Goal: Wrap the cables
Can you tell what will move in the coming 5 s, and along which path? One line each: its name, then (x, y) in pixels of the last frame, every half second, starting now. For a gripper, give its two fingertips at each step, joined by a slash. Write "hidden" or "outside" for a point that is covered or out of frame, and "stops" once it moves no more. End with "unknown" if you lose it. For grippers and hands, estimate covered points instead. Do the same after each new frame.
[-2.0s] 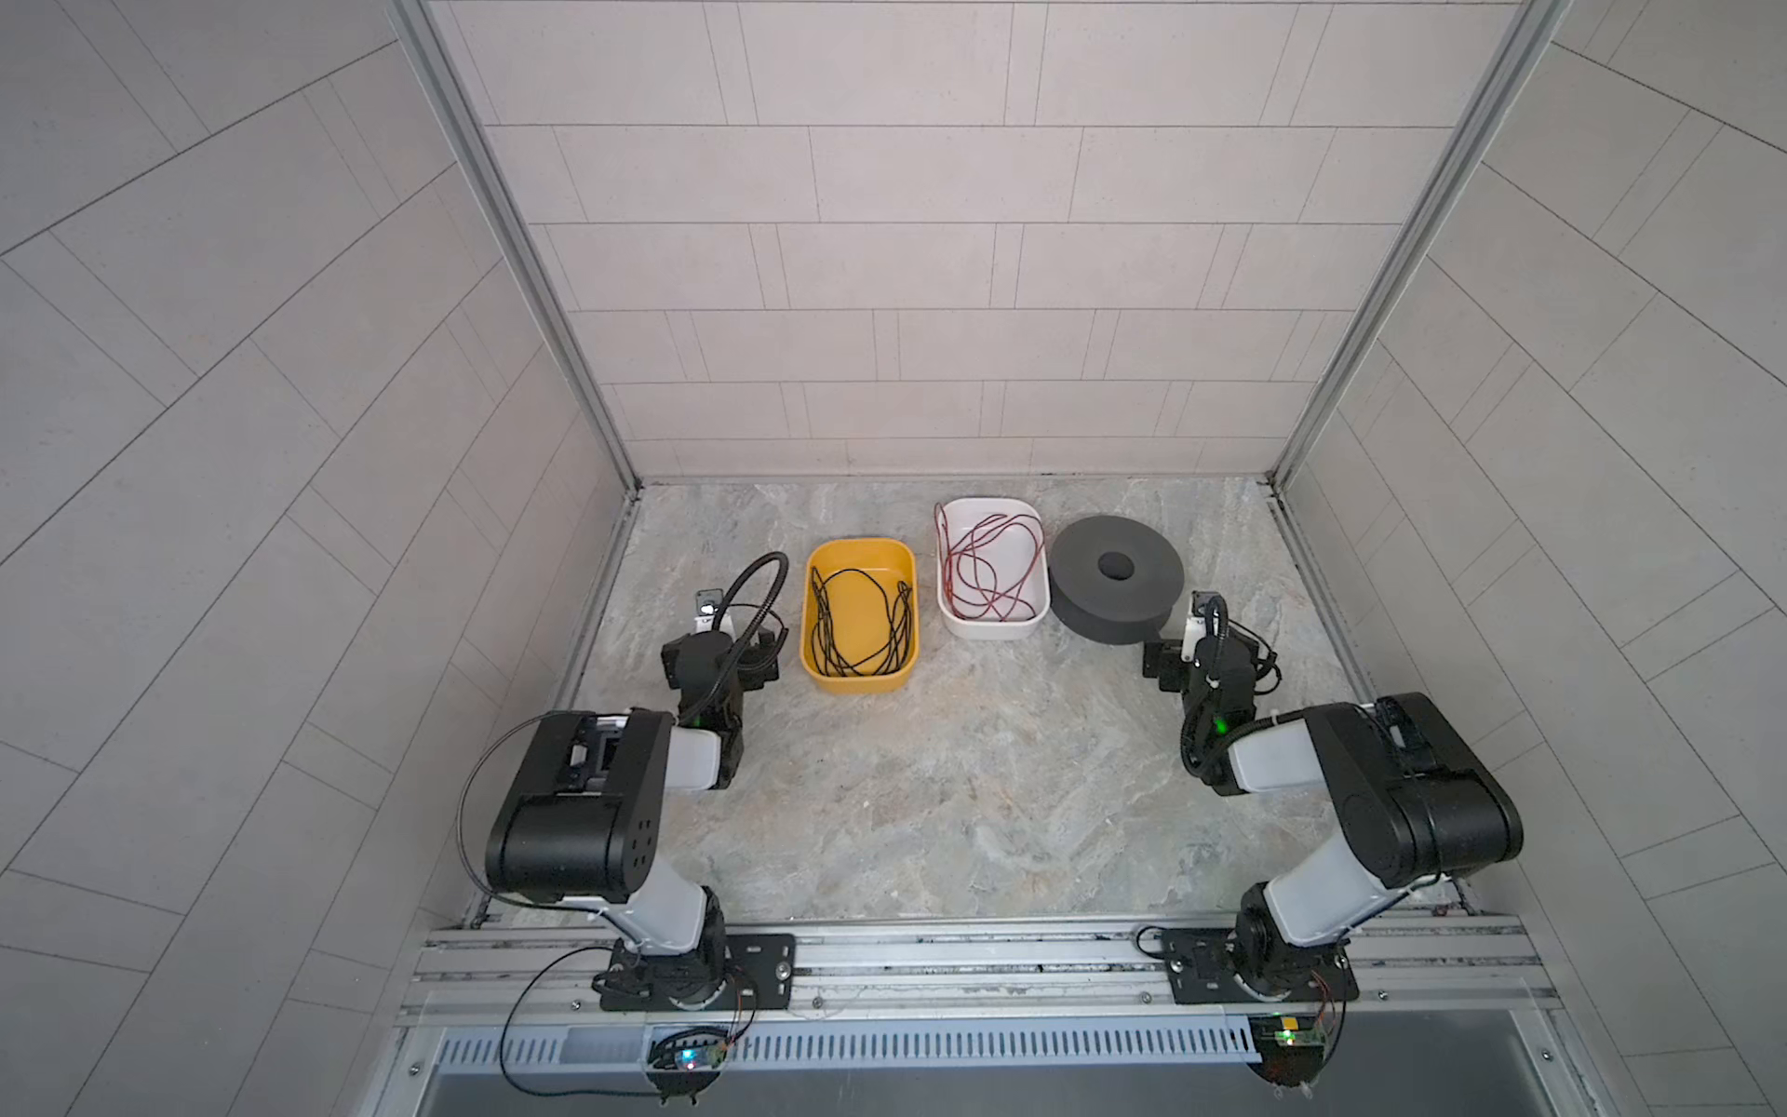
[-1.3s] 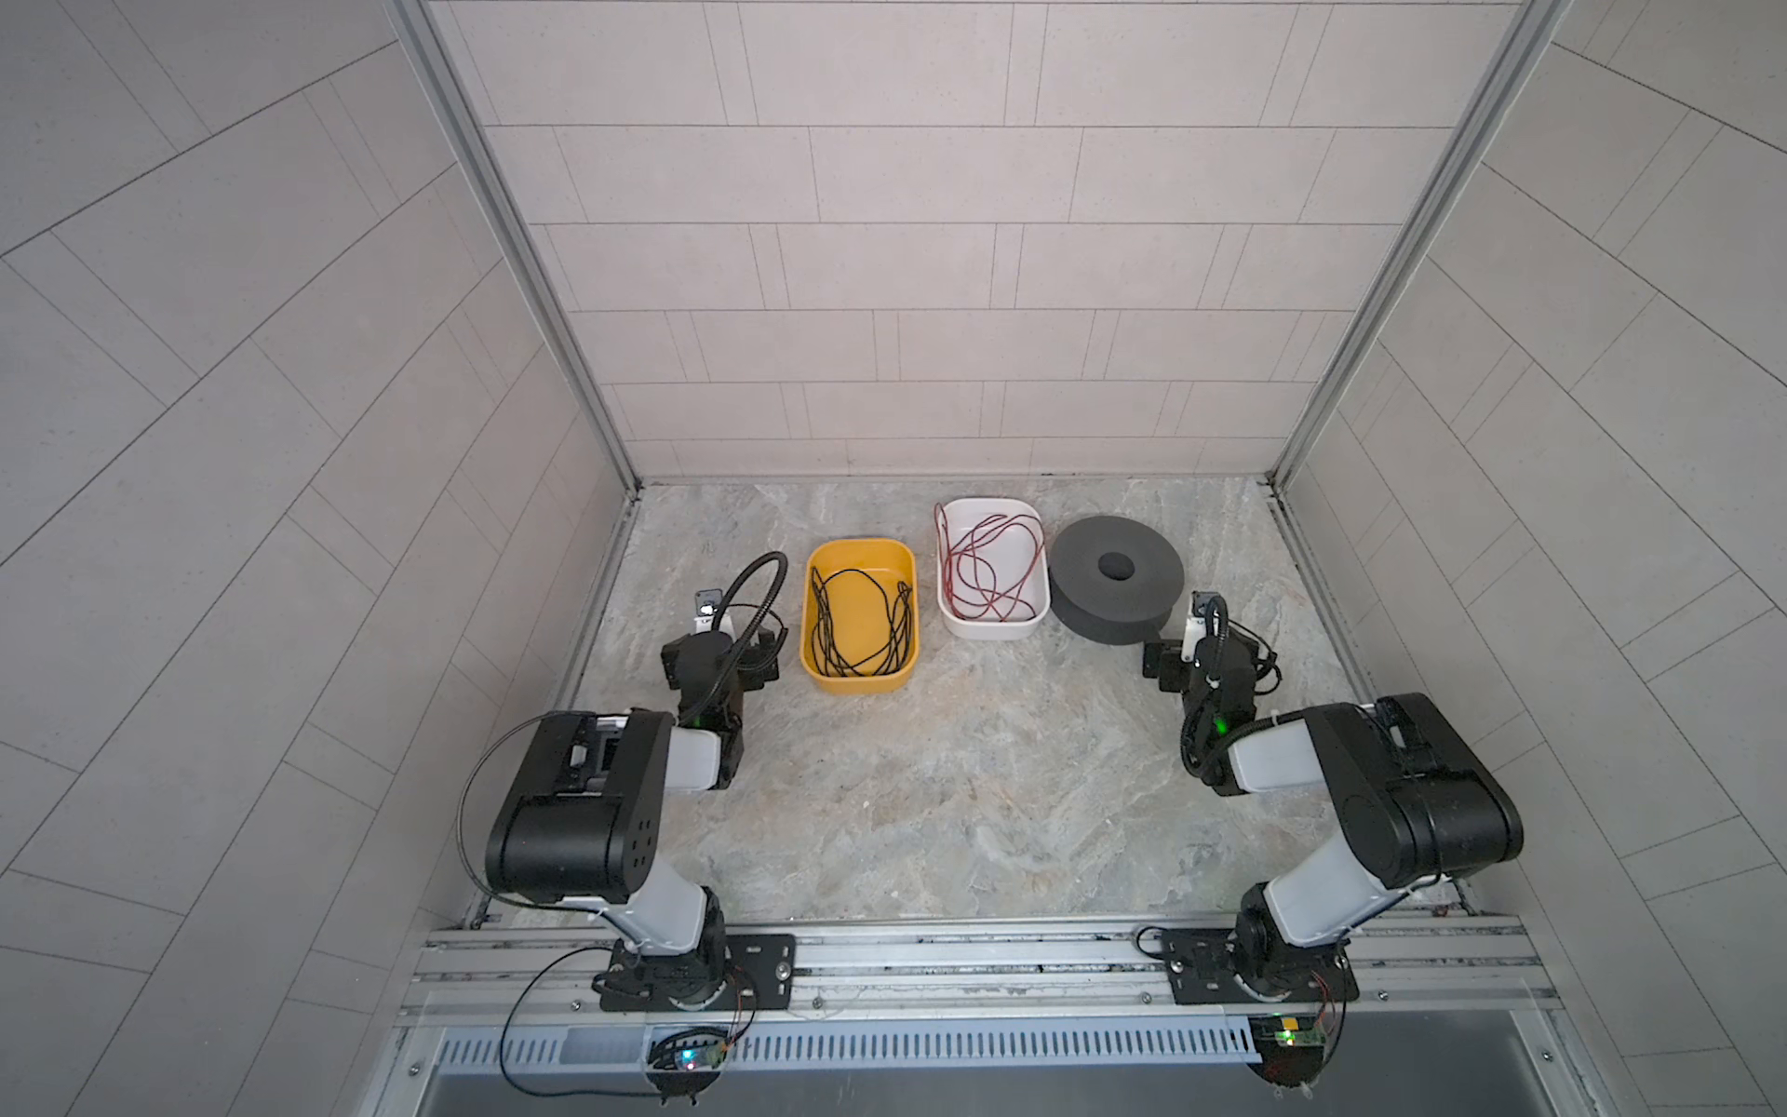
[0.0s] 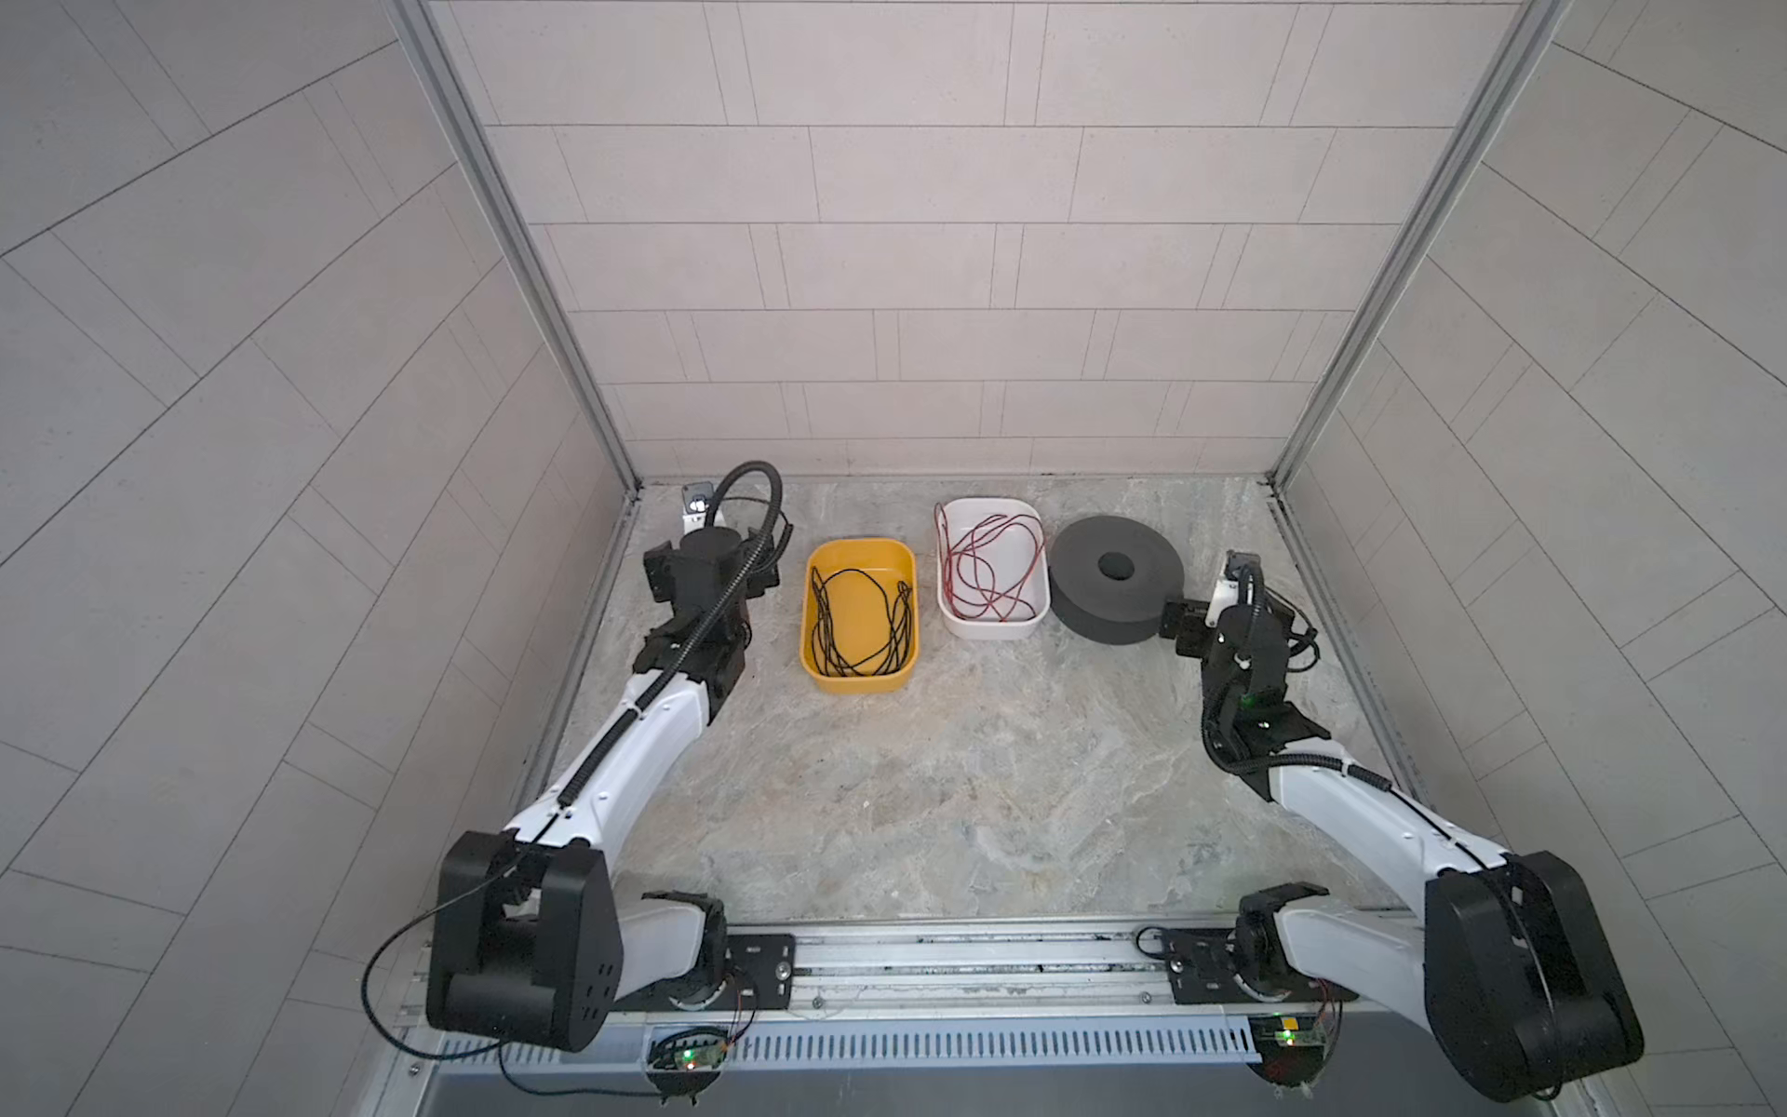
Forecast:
black cable: (860, 628) (860, 628) (860, 628) (860, 628) (860, 628) (860, 628) (859, 628) (858, 628) (857, 622) (857, 589) (919, 567)
left gripper: (712, 556)/(748, 556) (794, 573)/(806, 591) (833, 590)/(833, 618) (806, 607)/(814, 633) (785, 620)/(799, 645) (787, 620)/(801, 645) (788, 621)/(802, 646) (790, 622)/(804, 648) (792, 623)/(806, 648) (796, 620)/(810, 645) (807, 617)/(813, 637)
right gripper: (1187, 603)/(1217, 603) (1164, 607)/(1184, 591) (1108, 611)/(1121, 586) (1001, 616)/(1012, 591) (904, 621)/(913, 596) (846, 625)/(855, 600) (833, 623)/(840, 605) (830, 621)/(836, 610) (825, 605)/(831, 596) (835, 550)/(838, 542) (899, 511)/(902, 503)

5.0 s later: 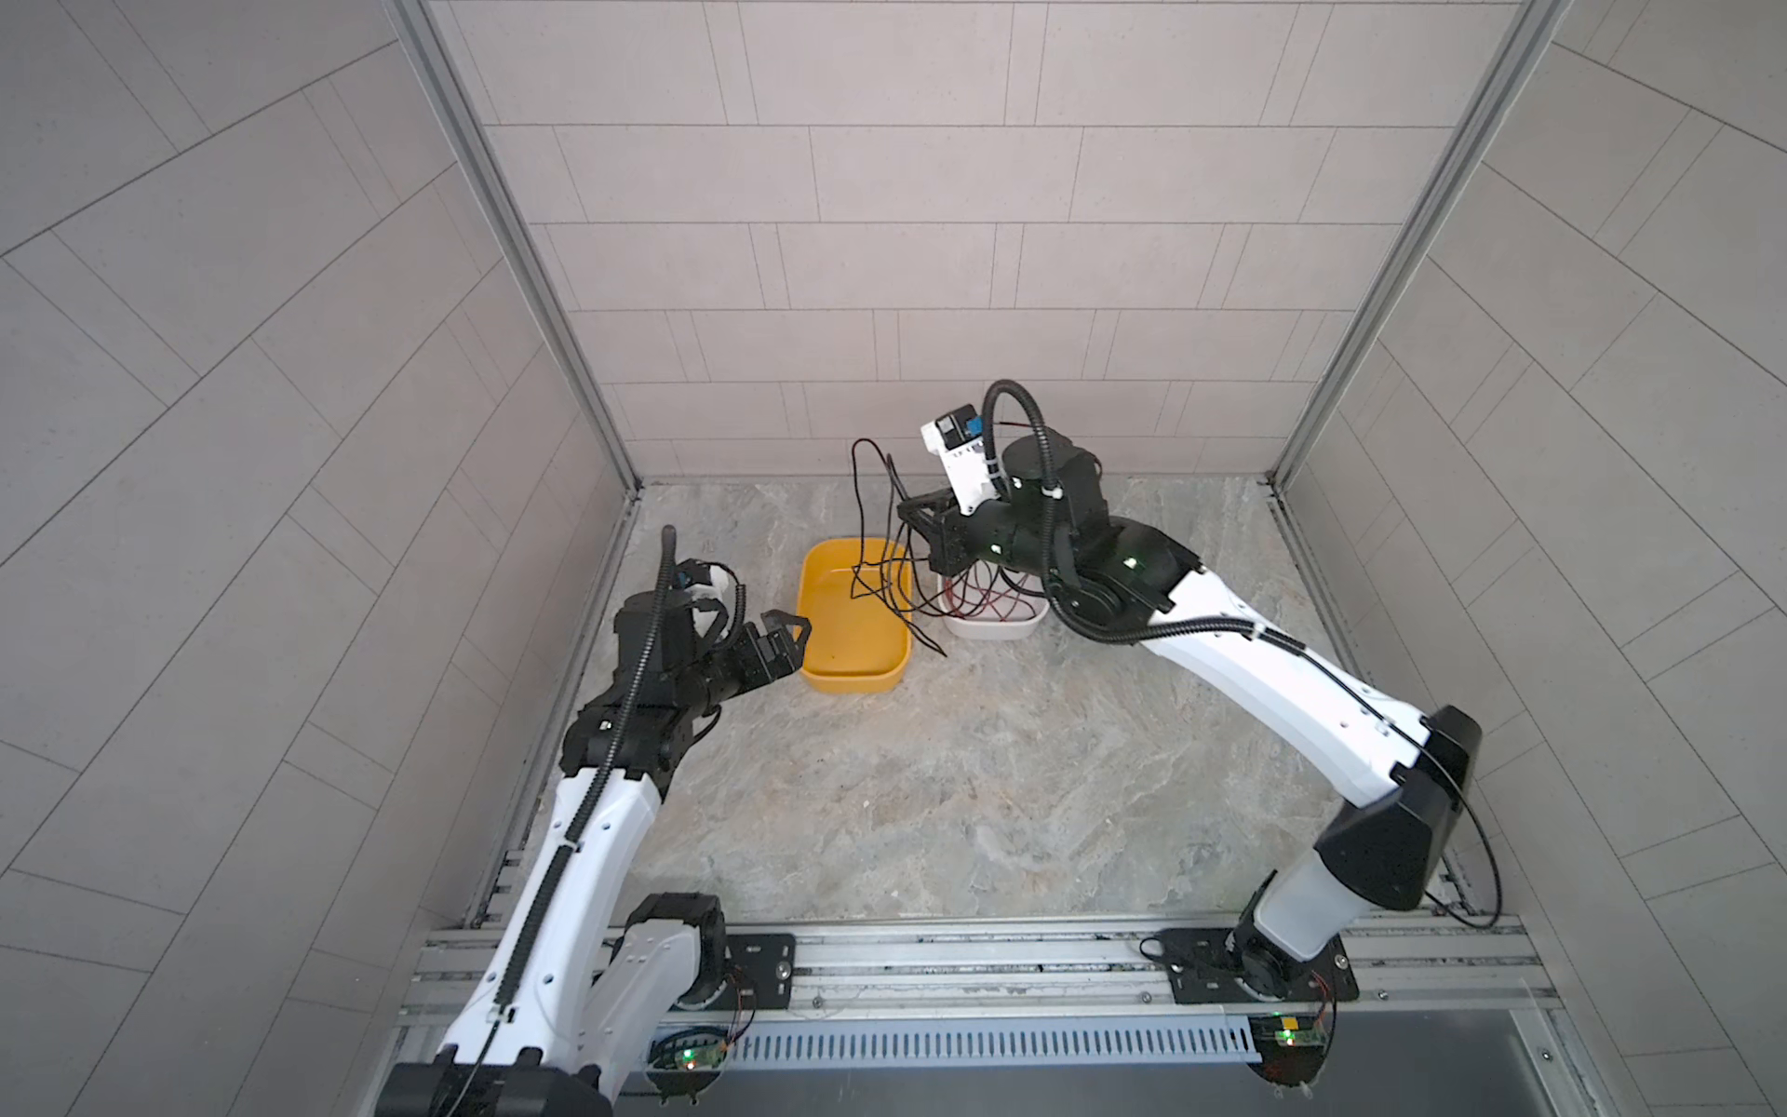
black cable: (919, 567) (997, 637) (1063, 679) (1096, 716) (1105, 730) (1100, 739) stops
left gripper: (807, 617)/(813, 637) (818, 614)/(821, 626) (877, 637)/(878, 648) (917, 669)/(922, 685) (936, 641)/(946, 663) (915, 621)/(925, 648) (889, 603)/(897, 636) (854, 620)/(862, 651) stops
right gripper: (899, 511)/(902, 503) (1000, 584)/(1002, 575) (1098, 631)/(1101, 622) (1116, 668)/(1121, 660) (1124, 683)/(1135, 662) (1130, 661)/(1142, 635) (1136, 635)/(1150, 604) (1129, 607)/(1146, 579) (1021, 640)/(1036, 616) (969, 698)/(986, 681) (974, 714)/(990, 705)

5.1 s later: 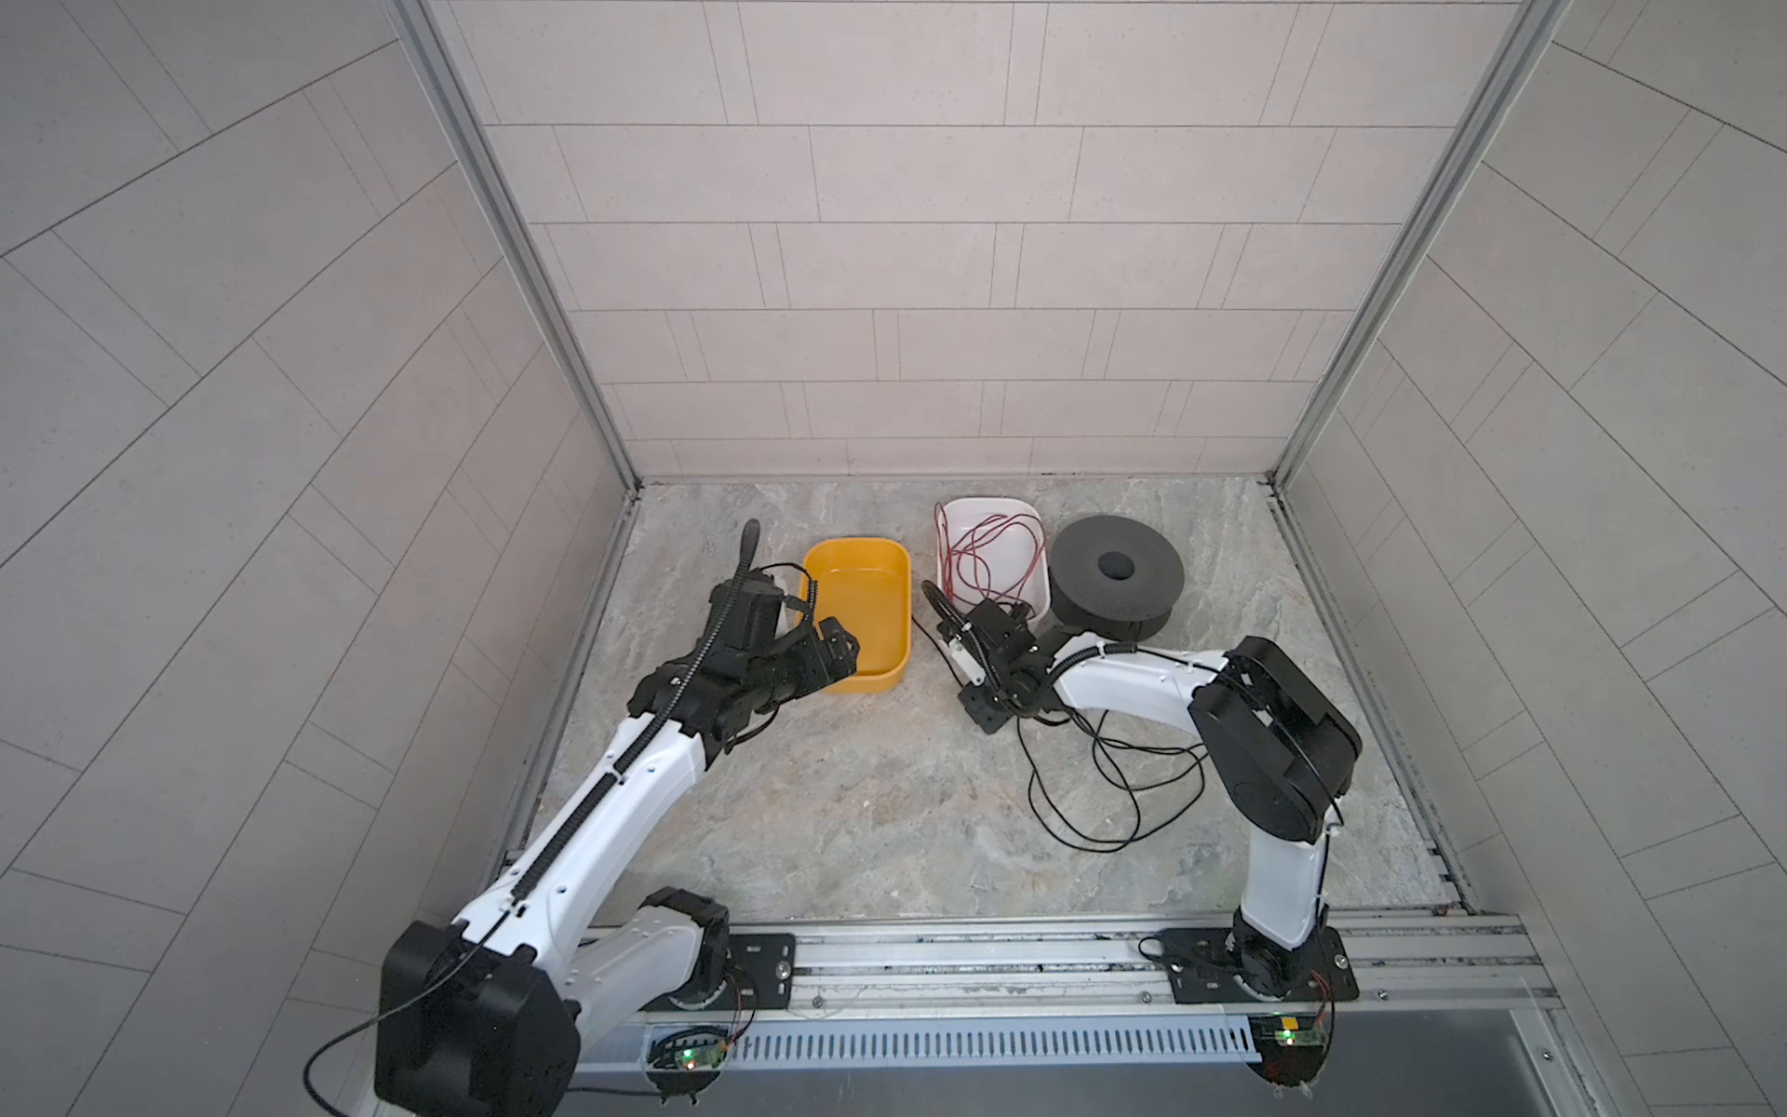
black cable: (1092, 748) (1092, 748) (1086, 745) (1080, 741) (1076, 740) (1057, 737) (1041, 734) (1038, 734) (1036, 734) (1025, 687) (1014, 639)
left gripper: (852, 631)/(860, 656) (854, 631)/(863, 656) (878, 616)/(885, 641) (901, 601)/(907, 626) (894, 607)/(899, 622) (857, 599)/(863, 606) (824, 591)/(830, 597) (814, 596)/(820, 602) (813, 603)/(818, 609) (739, 563)/(744, 567) (665, 522)/(670, 525)
right gripper: (974, 718)/(991, 709) (977, 712)/(983, 707) (964, 689)/(970, 683) (952, 666)/(957, 660) (935, 663)/(942, 656) (976, 691)/(987, 677) (1026, 737)/(1044, 720) (1021, 766)/(1040, 753) (1000, 785)/(1016, 776) (1102, 658)/(1113, 651) (1203, 531)/(1209, 525)

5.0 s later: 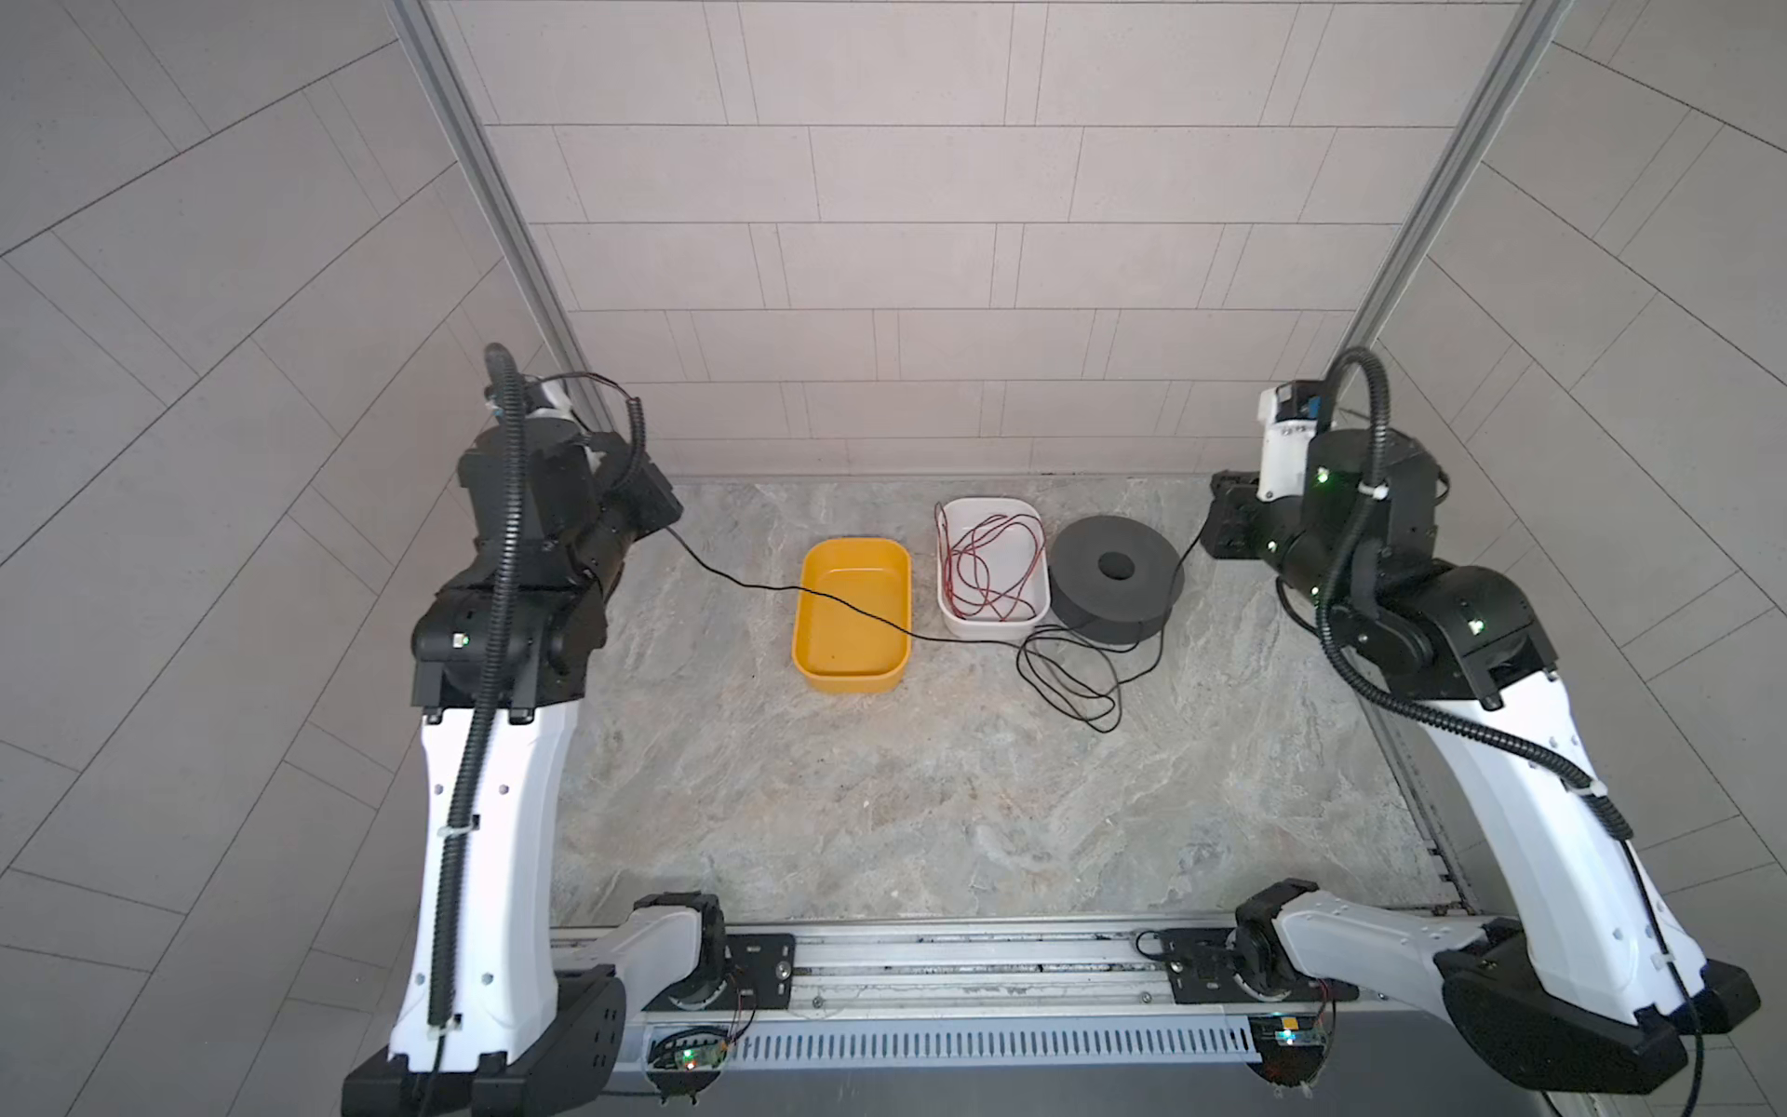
black cable: (1014, 639) (1034, 683) (1041, 707) (1056, 720) (1069, 732) stops
dark gray spool: (1114, 578) (1114, 578) (1114, 578) (1114, 578) (1114, 578) (1114, 578) (1114, 578) (1114, 578) (1114, 578) (1132, 570) (1155, 560)
left gripper: (665, 522)/(670, 525) (611, 545)/(617, 548) (673, 547)/(679, 550) (744, 556)/(748, 562) (812, 567)/(814, 575) (846, 587)/(846, 595) (860, 606)/(860, 614) (858, 608)/(858, 616) (857, 609)/(857, 617) (856, 616)/(856, 624) (855, 625)/(855, 633)
right gripper: (1203, 531)/(1209, 525) (1288, 562)/(1293, 557) (1268, 634)/(1273, 631) (1245, 644)/(1257, 637) (1216, 639)/(1236, 625) (1171, 583)/(1191, 553) (1156, 575)/(1178, 553) (1154, 586)/(1163, 561) (1152, 593)/(1148, 567) (1157, 580)/(1157, 557) (1164, 565)/(1172, 544)

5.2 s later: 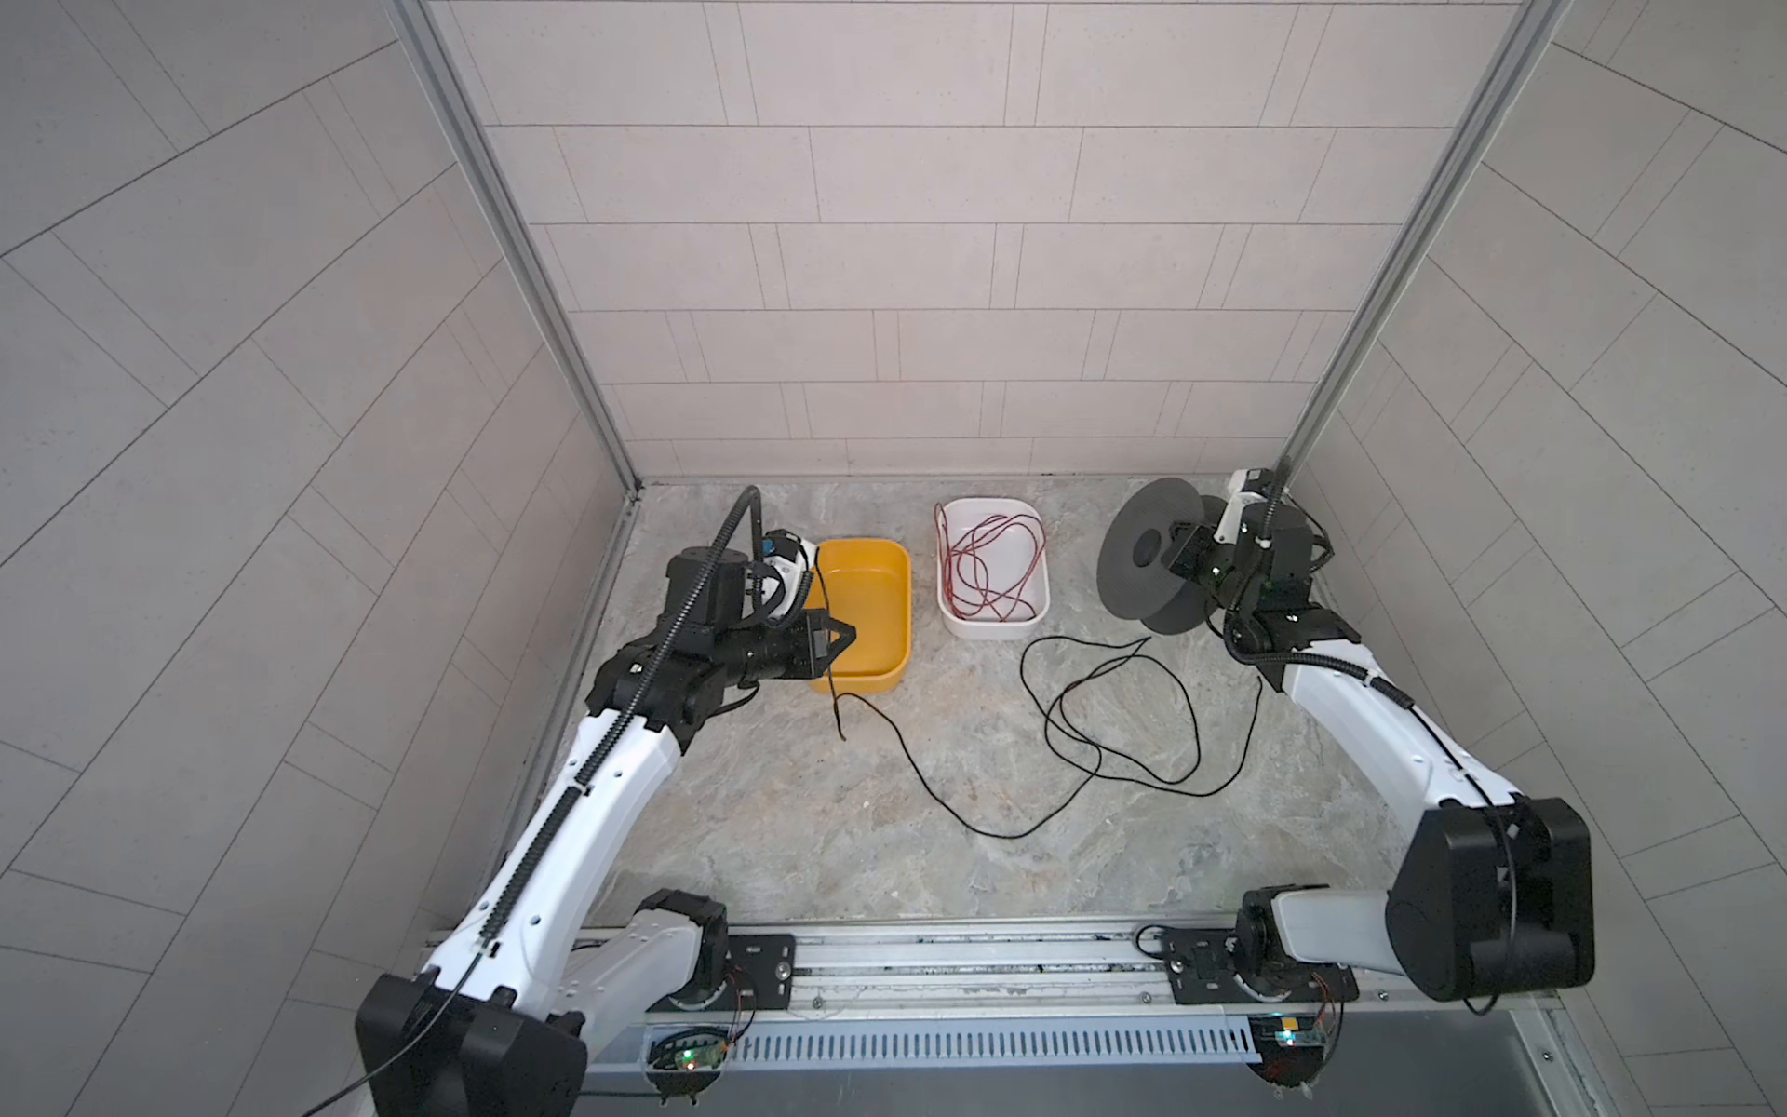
dark gray spool: (1164, 556) (1099, 600) (1033, 644) (995, 665) (979, 670) stops
right gripper: (1167, 558)/(1178, 539) (1090, 604)/(1103, 590) (1014, 650)/(1027, 642) (966, 673)/(980, 669) (944, 684)/(957, 682) (935, 687)/(949, 684) (916, 671)/(953, 679) (902, 653)/(953, 670) (899, 701)/(945, 715) (882, 785)/(916, 790) (835, 773)/(866, 771)

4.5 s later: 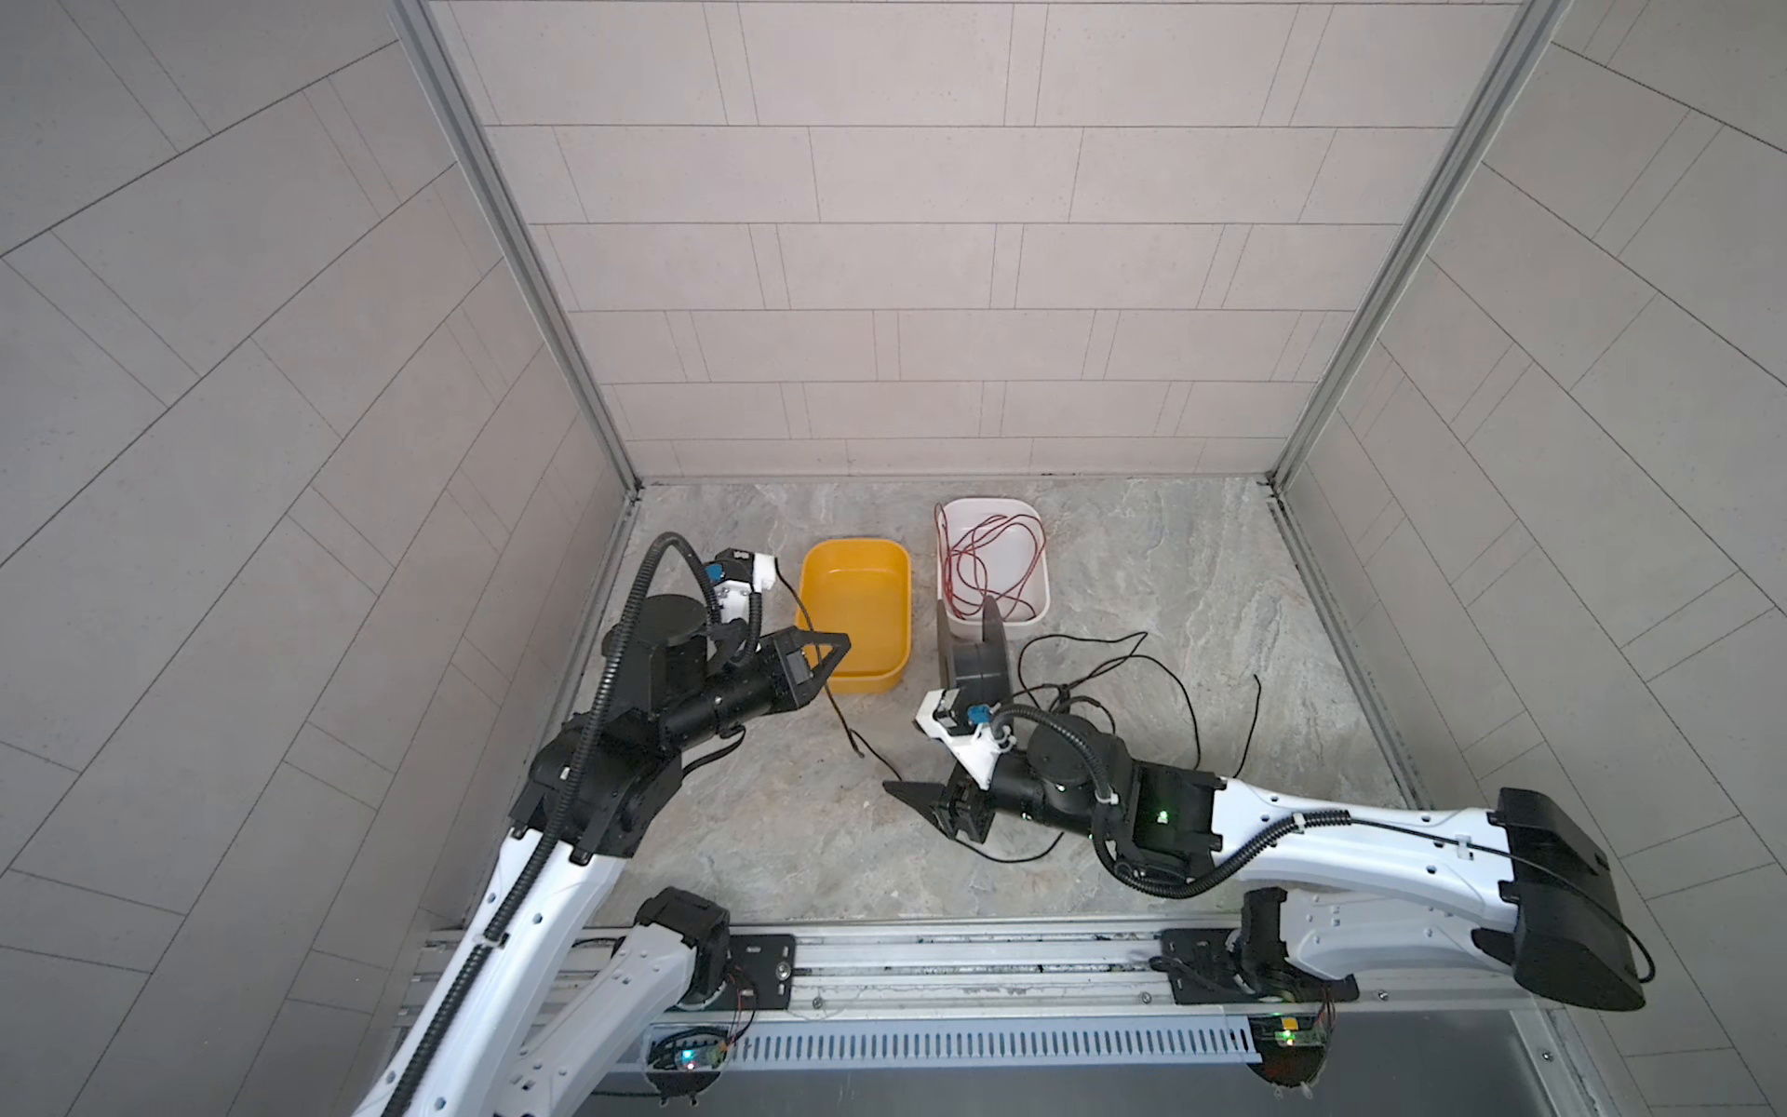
black cable: (1058, 737) (1058, 737) (1058, 737) (1066, 737) (1081, 737) (1087, 729) (1092, 723) (1097, 725) (1102, 720) (1099, 711) (1093, 705)
dark gray spool: (974, 673) (974, 673) (974, 673) (974, 673) (975, 673) (976, 675) (977, 676) (967, 674) (951, 669) (926, 676) (926, 680)
left gripper: (849, 637)/(849, 645) (854, 628)/(854, 637) (864, 628)/(864, 637) (875, 622)/(875, 631) (893, 613)/(891, 627) (932, 640)/(929, 657) (966, 665)/(963, 684) (963, 665)/(962, 681) (951, 663)/(951, 677) (926, 671)/(929, 682) (928, 675)/(931, 686)
right gripper: (882, 785)/(916, 790) (835, 774)/(866, 771) (846, 747)/(864, 744) (926, 715)/(935, 712) (1060, 681)/(1066, 675) (1090, 675)/(1097, 669) (1114, 670)/(1122, 665) (1110, 674)/(1119, 668) (1103, 665)/(1111, 661) (1075, 661)/(1084, 658) (1060, 654)/(1068, 651)

